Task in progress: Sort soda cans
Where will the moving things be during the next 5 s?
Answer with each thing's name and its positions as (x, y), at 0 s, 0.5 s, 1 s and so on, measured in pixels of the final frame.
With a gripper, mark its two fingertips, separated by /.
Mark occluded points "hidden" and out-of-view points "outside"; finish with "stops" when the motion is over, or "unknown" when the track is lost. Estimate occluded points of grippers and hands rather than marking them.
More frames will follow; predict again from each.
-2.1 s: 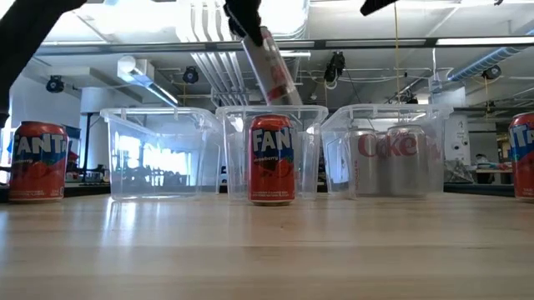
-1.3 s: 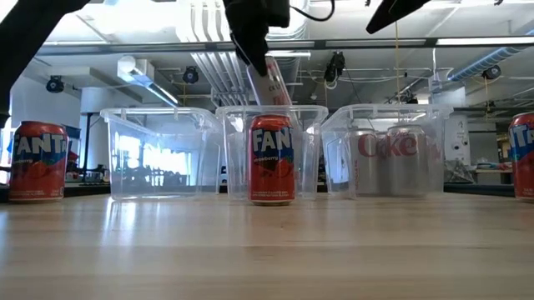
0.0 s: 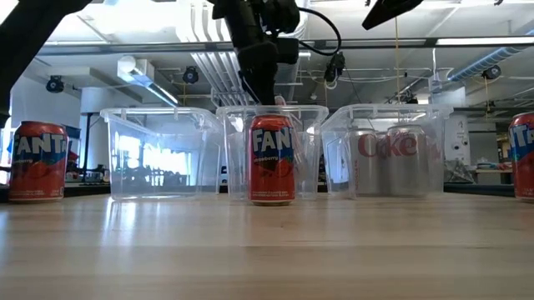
white slim Celsius can: (277, 138) (276, 137) (282, 136) (285, 146) (286, 155) stops
red Fanta can: (271, 160) (271, 160) (271, 160) (271, 160) (271, 160) (271, 160) (271, 160) (271, 160) (270, 160) (263, 160) (256, 160)
robot's left gripper: (271, 115)/(272, 112) (271, 112)/(267, 110) (281, 100)/(271, 101) (275, 111)/(263, 112) (275, 125)/(263, 126) (278, 118)/(267, 119) (276, 91)/(268, 89) (254, 22)/(241, 5) outside (187, 89)/(173, 70) (181, 143)/(170, 136)
robot's right gripper: (384, 8)/(365, 27) (384, 8)/(365, 27) (384, 8)/(365, 27) (383, 7)/(364, 27) (383, 7)/(365, 29) (387, 20)/(369, 38) (384, 18)/(367, 37) (359, 24)/(354, 39) (341, 122)/(343, 118) (290, 174)/(313, 160) (261, 178)/(289, 167)

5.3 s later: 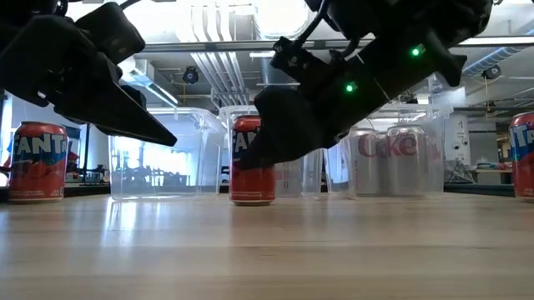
red Fanta can: (252, 160) (241, 159) (226, 159) (212, 158) (209, 158) (205, 158) (196, 124) (185, 80) (174, 37) (178, 97) (180, 126)
robot's left gripper: (174, 142)/(162, 135) (166, 144)/(154, 137) (165, 131)/(154, 124) (178, 131)/(173, 121) (183, 122)/(175, 117) (211, 132)/(208, 127) (209, 141)/(208, 138) (186, 55)/(178, 30) (171, 26)/(179, 16) (171, 92)/(184, 92) (179, 115)/(193, 115)
robot's right gripper: (241, 166)/(269, 158) (255, 161)/(284, 151) (219, 144)/(245, 146) (210, 139)/(232, 145) (210, 141)/(231, 146) (217, 153)/(237, 155) (219, 156)/(238, 157) (232, 150)/(248, 151) stops

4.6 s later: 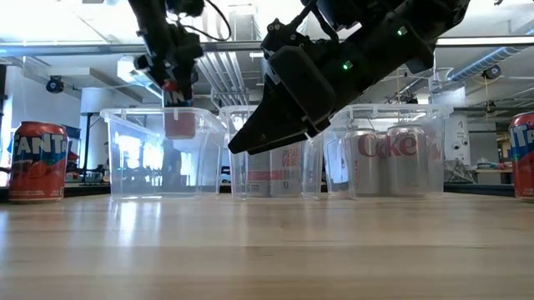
red Fanta can: (179, 109) (180, 131) (181, 142) (187, 162) (191, 166) stops
robot's left gripper: (175, 97)/(188, 97) (177, 120)/(191, 120) (178, 132)/(193, 132) (185, 151)/(201, 151) (189, 154)/(205, 155) (189, 154)/(207, 154) (170, 126)/(187, 122) (103, 89)/(116, 78) (57, 94)/(67, 92) (36, 125)/(49, 127) (45, 131)/(59, 136)

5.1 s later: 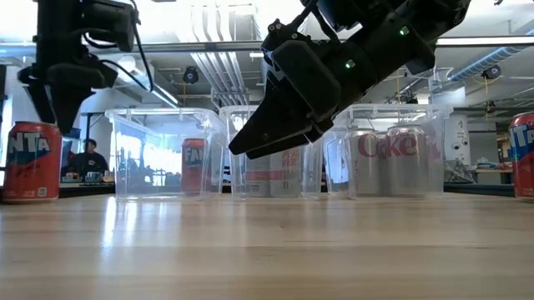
red Fanta can: (33, 162) (30, 162) (30, 162) (43, 135) (77, 123) (118, 115) (158, 107) (165, 125) (168, 143) (169, 152) (170, 157)
robot's left gripper: (49, 129)/(63, 133) (31, 135)/(41, 140) (22, 143)/(18, 147) (24, 130)/(22, 131) (86, 38)/(89, 13) (126, 36)/(130, 23) (156, 88)/(155, 86) (159, 115)/(155, 117) (163, 132)/(157, 135) (166, 138)/(162, 139) (165, 149)/(161, 152)
robot's right gripper: (232, 150)/(248, 156) (232, 151)/(248, 156) (233, 152)/(249, 157) (235, 155)/(251, 159) (236, 155)/(251, 160) (236, 155)/(251, 160) (236, 156)/(251, 160) (240, 160)/(254, 163) (240, 161)/(254, 164) (243, 164)/(257, 166) (243, 165)/(257, 166)

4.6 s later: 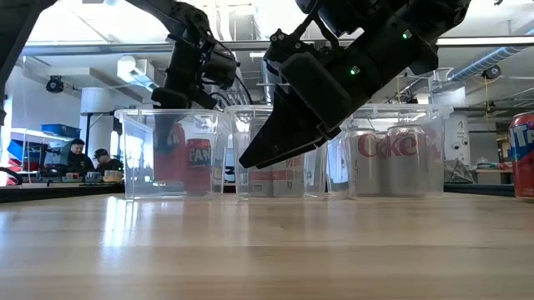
red Fanta can: (198, 167) (198, 167) (198, 167) (196, 167) (194, 167) (194, 167) (194, 167) (192, 167) (189, 167) (185, 167) (184, 167)
red Fanta can: (169, 153) (170, 158) (170, 163) (168, 165) (165, 165) (165, 165) (165, 165) (164, 165) (160, 165) (156, 165) (155, 165)
clear plastic bin: (174, 153) (174, 153) (174, 153) (171, 153) (169, 153) (169, 153) (169, 153) (167, 153) (162, 153) (156, 152) (155, 152)
robot's left gripper: (165, 140)/(161, 142) (165, 149)/(162, 152) (162, 148)/(158, 152) (147, 143)/(142, 146) (148, 130)/(143, 134) (162, 99)/(160, 93) (151, 113)/(149, 115) (133, 114)/(124, 119) (133, 112)/(126, 118) (121, 111)/(107, 116) (135, 87)/(127, 87)

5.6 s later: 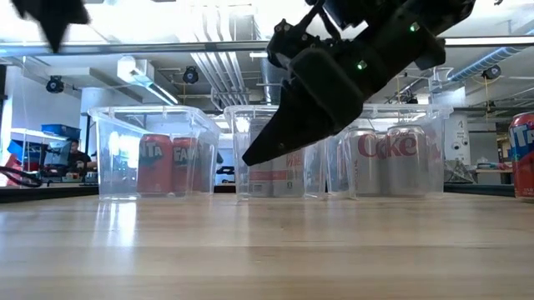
robot's left gripper: (58, 53)/(29, 24) outside outside outside outside outside outside outside outside (74, 11)/outside (169, 49)/(171, 39)
robot's right gripper: (245, 161)/(256, 160) (250, 166)/(260, 165) (225, 135)/(241, 141) (218, 123)/(233, 130) (218, 123)/(233, 130) (218, 123)/(233, 131) (218, 123)/(233, 131) (218, 123)/(233, 131) (226, 129)/(239, 135) (246, 99)/(257, 114) (254, 91)/(261, 110)

